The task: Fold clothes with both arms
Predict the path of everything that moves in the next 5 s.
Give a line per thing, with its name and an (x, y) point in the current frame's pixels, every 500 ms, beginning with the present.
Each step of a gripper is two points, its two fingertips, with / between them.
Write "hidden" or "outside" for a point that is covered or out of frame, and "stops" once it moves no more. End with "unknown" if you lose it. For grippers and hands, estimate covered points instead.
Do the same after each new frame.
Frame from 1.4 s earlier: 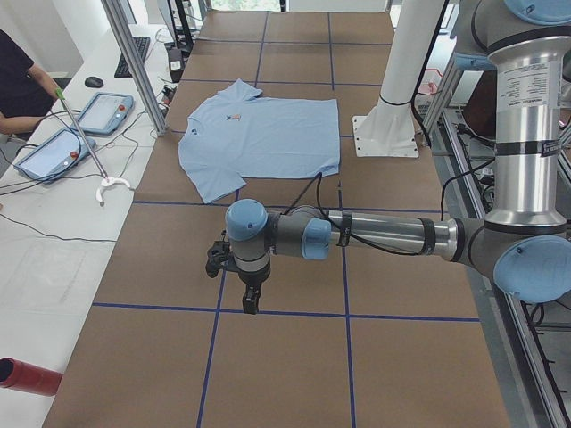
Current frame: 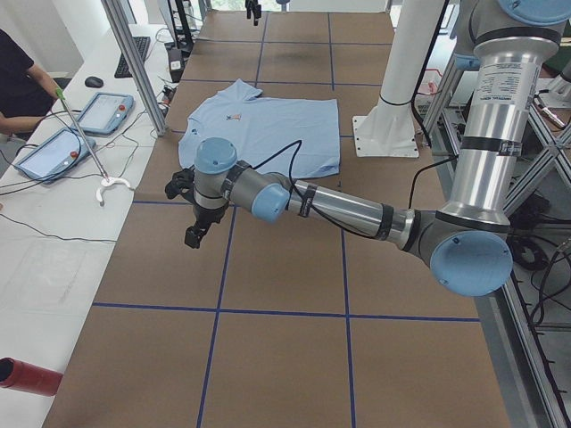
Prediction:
robot's left gripper: (196, 245)/(216, 223) (191, 241)/(211, 219) (188, 241)/(204, 217) stops
robot's right gripper: (253, 31)/(247, 24) (241, 61)/(234, 54) (236, 86)/(231, 78) (234, 84)/(230, 76) (241, 87)/(237, 79) (241, 86)/(238, 81) (240, 84)/(239, 82) (240, 85)/(240, 85) (237, 85)/(237, 85) (240, 94)/(240, 94) (229, 107)/(229, 107)

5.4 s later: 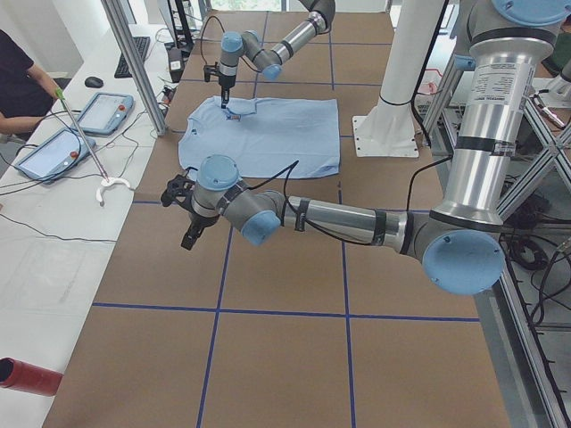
robot's left gripper: (189, 244)/(205, 220) (189, 242)/(205, 218) (189, 229)/(202, 205) (204, 201)/(208, 180) (209, 200)/(208, 181) (210, 207)/(209, 189) (210, 208)/(210, 192) (211, 207)/(210, 193) (210, 204)/(210, 194) (210, 193)/(210, 192) (216, 166)/(216, 166)
robot's right gripper: (223, 110)/(223, 110) (220, 111)/(220, 110) (220, 113)/(220, 105) (232, 98)/(234, 88) (237, 85)/(240, 75) stops

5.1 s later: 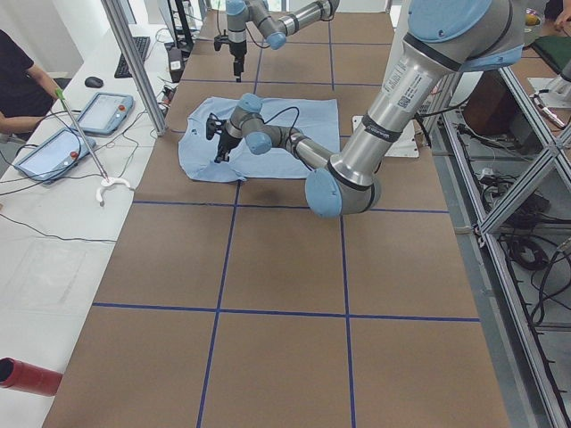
robot's left gripper: (217, 158)/(217, 157) (222, 140)/(222, 140) (223, 140)/(222, 129) (236, 142)/(236, 125) (255, 146)/(257, 129) (260, 141)/(264, 124) (262, 137)/(265, 119) stops
robot's right gripper: (240, 84)/(242, 74) (240, 83)/(243, 74) (242, 84)/(245, 75) (258, 87)/(260, 79) (294, 96)/(296, 87) (318, 104)/(319, 94) (322, 105)/(322, 95) (324, 106)/(325, 96) (328, 107)/(328, 97) (331, 108)/(331, 100) (332, 105)/(332, 104)

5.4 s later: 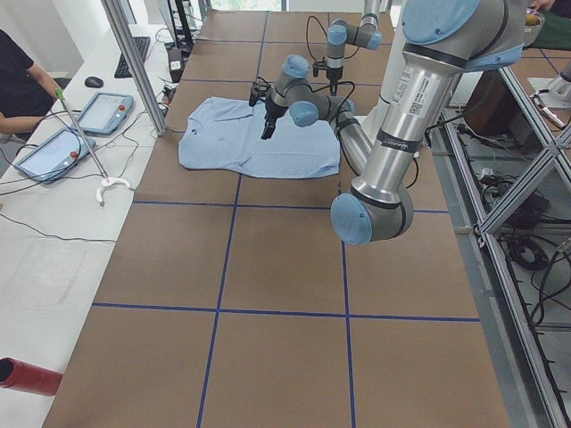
robot's left gripper: (263, 139)/(266, 121) (283, 159)/(283, 141) (319, 173)/(313, 157) (328, 179)/(320, 164) (330, 180)/(322, 165) (334, 180)/(327, 167) (338, 179)/(331, 169) (337, 177)/(333, 171) (335, 174)/(335, 174) (335, 170)/(335, 169) (337, 162)/(337, 162)
robot's right gripper: (333, 103)/(333, 102) (331, 96)/(331, 96) (327, 94)/(327, 93) (324, 93)/(324, 92) (323, 92)/(323, 91) (322, 92)/(322, 91) stops

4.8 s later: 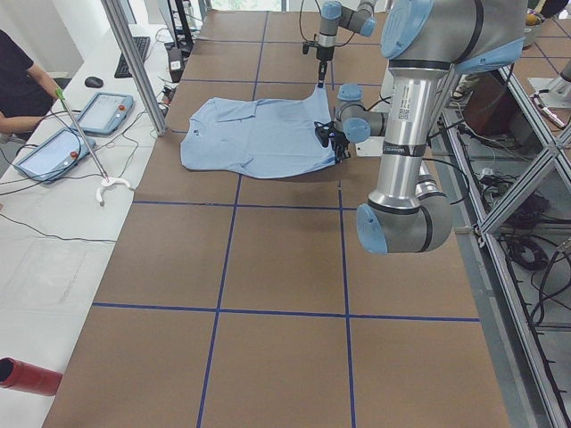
light blue t-shirt: (261, 136) (263, 135) (274, 134) (286, 133) (287, 134) (281, 137) (274, 138) (268, 139) (261, 140) (256, 140) (255, 142)
robot's left gripper: (336, 164)/(336, 163) (338, 162)/(337, 161) (351, 155)/(351, 155) (370, 148)/(369, 148) (369, 149)/(369, 149) (353, 147)/(352, 147) (323, 146)/(323, 145) (281, 147)/(281, 147) (248, 157)/(248, 157) (235, 170)/(235, 170) (231, 172)/(231, 171)
robot's right gripper: (320, 89)/(320, 89) (320, 84)/(320, 84) (326, 82)/(326, 82) (339, 76)/(339, 75) (341, 75)/(341, 75) (323, 81)/(323, 80) (286, 77)/(287, 77) (261, 82)/(261, 81) (244, 88)/(244, 88) (233, 93)/(233, 93) (229, 93)/(230, 93)

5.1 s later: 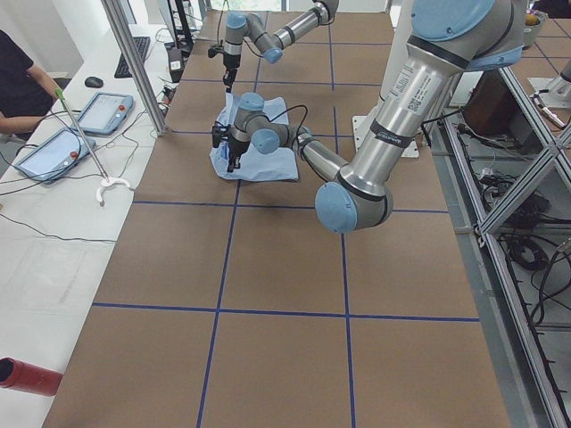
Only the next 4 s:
robot's left gripper: (230, 172)/(230, 172) (229, 172)/(229, 169) (228, 176)/(226, 161) (226, 169)/(225, 152) (227, 165)/(226, 148) (228, 163)/(227, 145) (232, 161)/(230, 143) stops
robot's right gripper: (229, 94)/(229, 93) (228, 95)/(229, 93) (225, 95)/(231, 88) (250, 99)/(254, 92) (273, 104)/(275, 96) (278, 105)/(279, 100) (288, 98)/(288, 98) (290, 99)/(290, 99) (285, 102)/(286, 97)

